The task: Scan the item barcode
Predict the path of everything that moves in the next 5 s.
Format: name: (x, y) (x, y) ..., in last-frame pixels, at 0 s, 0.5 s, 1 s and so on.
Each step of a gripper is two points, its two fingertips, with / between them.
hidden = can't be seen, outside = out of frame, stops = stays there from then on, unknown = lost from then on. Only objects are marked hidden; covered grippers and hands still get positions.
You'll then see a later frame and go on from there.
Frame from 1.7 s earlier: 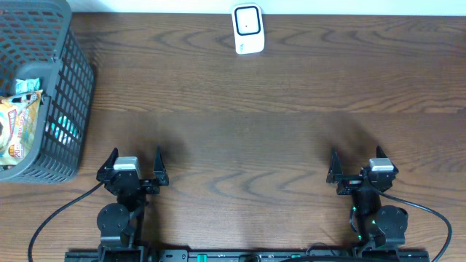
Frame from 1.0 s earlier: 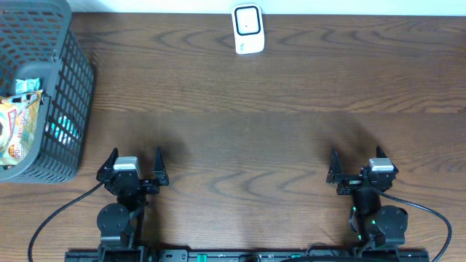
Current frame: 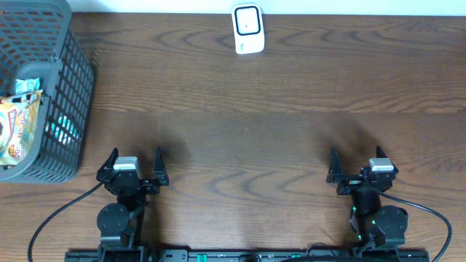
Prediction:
robot's left gripper: (117, 150)/(157, 150) (126, 153)/(154, 147) (125, 144)/(151, 142) (87, 112)/(124, 112) (14, 9)/outside outside outside outside/(26, 113) (1, 139)/(42, 130) outside/(23, 139) (10, 142)/(12, 141)

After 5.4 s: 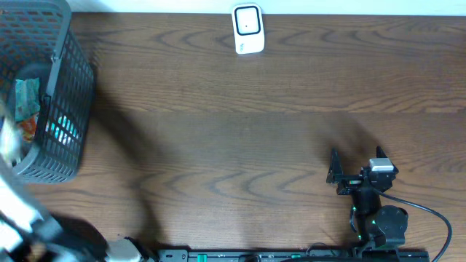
yellow snack bag: (6, 138) (26, 138) (26, 138) (24, 137) (19, 134) (12, 118) (3, 80) (53, 54) (141, 60) (175, 90) (197, 100)
robot's left gripper: outside outside outside/(12, 105) (27, 152)/(45, 133) (27, 140)/(29, 138) outside outside (4, 4)/(7, 1) (142, 43)/(146, 42) (170, 80)/(183, 80) (160, 64)/(187, 69)

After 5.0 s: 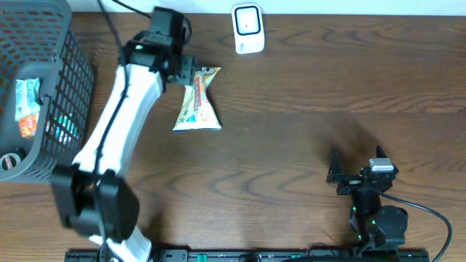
robot's left gripper: (160, 64)/(187, 69) (166, 48)/(168, 48) (190, 96)/(191, 96) (186, 107)/(187, 107) (191, 76)/(192, 76) (202, 104)/(203, 104) (198, 97)/(199, 97) (212, 112)/(213, 112) (204, 118)/(205, 119) (210, 72)/(211, 73) (196, 87)/(200, 87)

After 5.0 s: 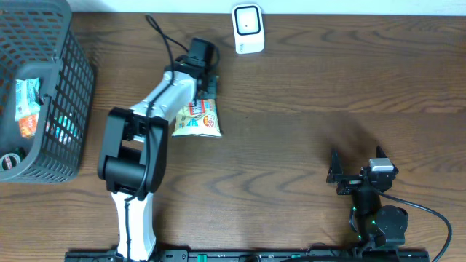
yellow snack bag: (196, 105) (192, 109) (189, 113) (189, 114) (183, 116) stops
robot's left gripper: (198, 87)/(202, 88) (174, 53)/(186, 53) (193, 93)/(210, 94) (193, 120)/(206, 121) (169, 121)/(180, 125) (185, 91)/(197, 93) (180, 96)/(191, 97) (176, 90)/(190, 90) (59, 13)/(97, 5) outside/(19, 56) (24, 121)/(35, 94)

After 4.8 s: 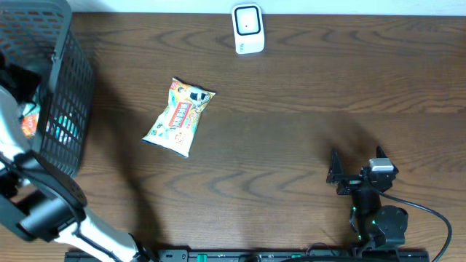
yellow snack bag: (181, 117) (181, 117) (181, 117) (181, 117) (181, 117) (181, 117) (181, 117) (175, 118) (170, 119) stops
small orange tissue pack: (28, 125) hidden hidden hidden hidden (74, 17) hidden hidden (198, 108) (204, 111) (204, 110)
robot's left gripper: (12, 110)/(26, 82) (32, 126)/(41, 99) (31, 134)/(38, 110) (38, 126)/(40, 122) (6, 91)/(8, 86) (92, 30)/(97, 27) (220, 82)/(225, 82) (208, 117)/(212, 118) (190, 109)/(203, 113) (186, 110)/(209, 115) (166, 124)/(196, 128)

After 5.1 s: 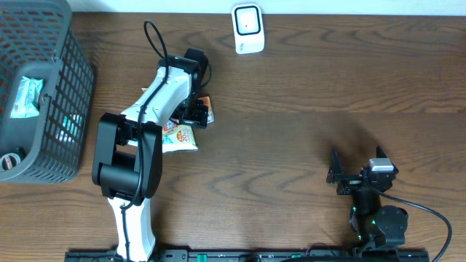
yellow snack bag: (170, 119) (170, 119) (174, 120) (180, 124) (183, 126) (183, 125) (183, 114) stops
small orange tissue pack: (204, 110) (204, 109) (204, 109) (213, 111) (217, 112) stops
robot's left gripper: (165, 122)/(196, 127) (172, 118)/(194, 124) (190, 122)/(194, 123) (202, 127)/(204, 128) (191, 128)/(208, 134) (191, 131)/(208, 136) (188, 120)/(202, 125) (199, 126)/(213, 133) (171, 60)/(193, 64) outside/(24, 12) (9, 88)/(34, 70)

